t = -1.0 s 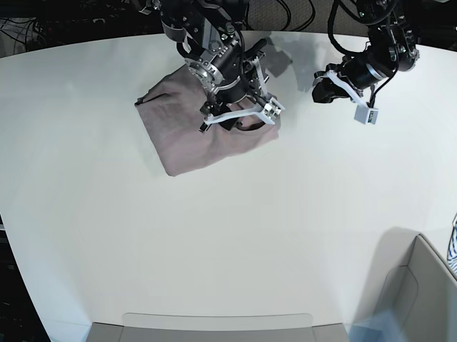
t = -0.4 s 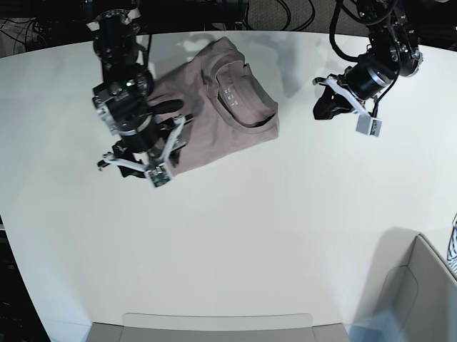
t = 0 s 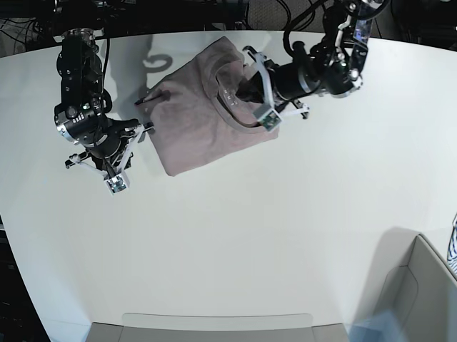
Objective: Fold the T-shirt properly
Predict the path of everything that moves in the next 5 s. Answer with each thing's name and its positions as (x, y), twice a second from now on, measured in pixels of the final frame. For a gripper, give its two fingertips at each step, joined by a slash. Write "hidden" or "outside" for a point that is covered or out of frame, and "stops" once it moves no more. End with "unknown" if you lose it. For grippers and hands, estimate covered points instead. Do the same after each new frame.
mauve T-shirt: (207, 110) (214, 128) (227, 152) (227, 152) (281, 187) (334, 187) stops
robot's left gripper: (240, 90)/(240, 89) (258, 118)/(257, 117) (256, 128)/(256, 127) (193, 140)/(193, 139) (280, 152)/(279, 151) (348, 167)/(347, 167) (372, 103)/(371, 103) (375, 3)/(374, 3) outside outside outside
robot's right gripper: (124, 165)/(124, 165) (158, 106)/(158, 106) (107, 131)/(107, 131) (83, 97)/(83, 97) (88, 93)/(87, 93) (98, 94)/(98, 94) (101, 45)/(101, 45) outside outside outside outside

